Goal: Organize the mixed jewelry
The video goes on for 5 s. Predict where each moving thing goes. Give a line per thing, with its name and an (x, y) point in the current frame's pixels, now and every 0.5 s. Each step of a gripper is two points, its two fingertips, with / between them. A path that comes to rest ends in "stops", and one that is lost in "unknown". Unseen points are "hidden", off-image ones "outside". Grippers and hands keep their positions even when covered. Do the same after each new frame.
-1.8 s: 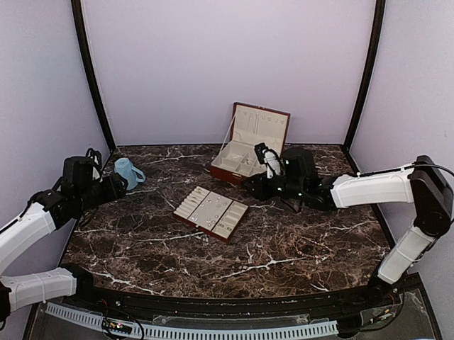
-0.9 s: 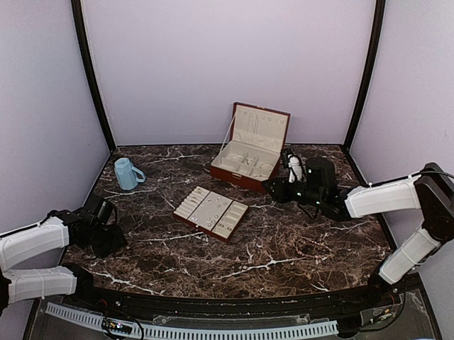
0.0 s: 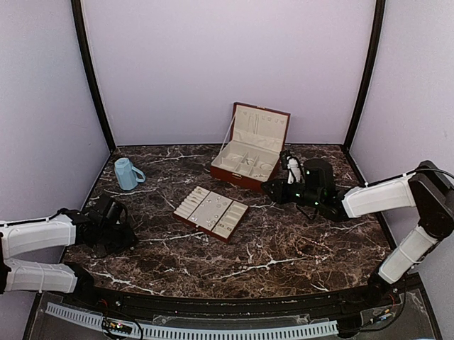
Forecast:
robot's left gripper: (131, 246)/(139, 241) (144, 243)/(153, 239) (141, 240)/(150, 237) (141, 244)/(147, 243) (139, 246)/(146, 246) (140, 244)/(149, 244) (147, 243)/(155, 243) (146, 243)/(152, 244) (148, 243)/(152, 243) (149, 243)/(152, 243) (168, 218)/(170, 217)
robot's right gripper: (261, 185)/(268, 184) (261, 185)/(268, 185) (260, 187)/(267, 187) (259, 188)/(266, 187) (259, 188)/(265, 188) (258, 188)/(265, 188) (258, 189)/(264, 189) (258, 189)/(264, 189) (258, 191)/(264, 191) (257, 191)/(264, 191) (250, 191)/(255, 190)

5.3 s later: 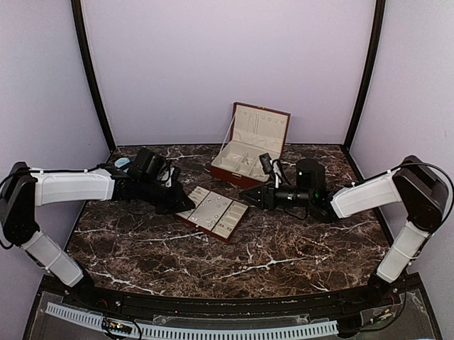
robot's left gripper: (192, 208)/(194, 207) (207, 236)/(210, 236) (206, 251)/(209, 251) (204, 252)/(212, 251) (189, 234)/(204, 237) (154, 174)/(170, 174) (144, 163)/(160, 166) stops
robot's right gripper: (240, 196)/(243, 193) (238, 202)/(242, 199) (240, 206)/(244, 203) (239, 211)/(243, 208) (232, 220)/(237, 215) (210, 233)/(214, 225) (206, 247)/(210, 239) (206, 256)/(209, 248) (205, 257)/(207, 249) (203, 259)/(205, 251) (204, 261)/(205, 253)

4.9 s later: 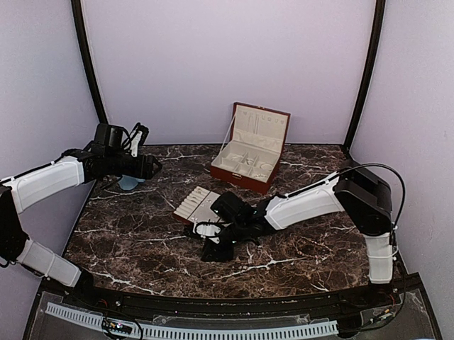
small stud earring: hidden hidden hidden hidden (213, 219) (212, 219) (211, 220) (212, 220) (212, 219) (209, 206) (208, 204)
robot's left gripper: (146, 164)/(161, 167) (146, 164)/(162, 167) (146, 164)/(162, 167) (158, 169)/(170, 173) (195, 195)/(199, 205) (207, 216)/(209, 224) (209, 220)/(210, 224) (211, 223)/(212, 223) (213, 221)/(213, 222) (209, 210)/(209, 211) (209, 209)/(209, 210)
robot's right gripper: (203, 261)/(204, 253) (206, 260)/(207, 253) (206, 258)/(207, 254) (213, 238)/(215, 236) (215, 217)/(216, 215) (214, 217)/(215, 215) (213, 217)/(213, 215) (212, 218)/(213, 216) (213, 214)/(216, 207) (212, 202)/(215, 199) (208, 202)/(210, 199)

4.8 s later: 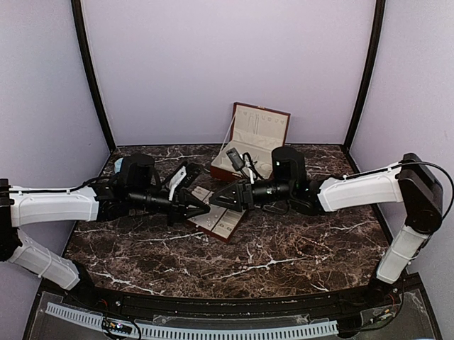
small stud earring: (208, 204) (208, 205) (207, 205) (210, 204) (219, 202) (221, 211) (220, 213) (220, 215) stops
robot's left gripper: (209, 209)/(209, 210) (209, 209)/(209, 210) (209, 210)/(209, 210) (207, 204)/(210, 214) (170, 168)/(181, 179) (142, 154)/(158, 159) stops
robot's right gripper: (210, 202)/(213, 198) (206, 206)/(209, 203) (206, 205)/(208, 204) (208, 203)/(209, 202) (220, 199)/(222, 197) (222, 209)/(224, 207) (222, 211)/(224, 210) (220, 213)/(222, 211) stops

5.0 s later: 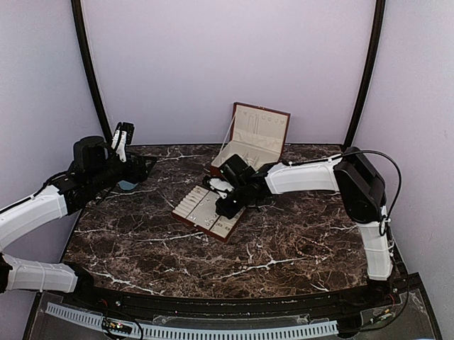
thin gold chain necklace: (314, 248) (314, 248) (314, 248) (314, 248) (314, 248) (314, 248) (314, 248) (309, 246) (297, 241) (285, 236) (281, 234)
robot's left gripper: (139, 155)/(156, 159) (139, 155)/(156, 159) (139, 155)/(155, 159) (138, 155)/(155, 159) (137, 154)/(154, 158) (133, 152)/(151, 157) (132, 152)/(151, 156) (132, 151)/(150, 156) stops
robot's right gripper: (217, 213)/(220, 211) (215, 214)/(220, 210) (215, 212)/(221, 208) (215, 201)/(222, 197) (250, 184)/(260, 182) (287, 221)/(299, 223) (290, 236)/(302, 239) (281, 232)/(293, 236) (257, 220)/(268, 223) (246, 212)/(258, 213) (271, 222)/(279, 220)

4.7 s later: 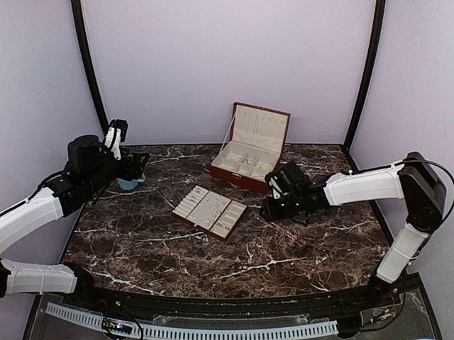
robot's right gripper: (261, 213)/(272, 212) (275, 226)/(282, 223) (277, 227)/(282, 225) (275, 223)/(281, 220) (276, 223)/(282, 220) (276, 224)/(283, 221) (271, 227)/(282, 222) (261, 238)/(273, 231) (271, 230)/(280, 225) (274, 229)/(277, 227) (277, 220)/(277, 220)

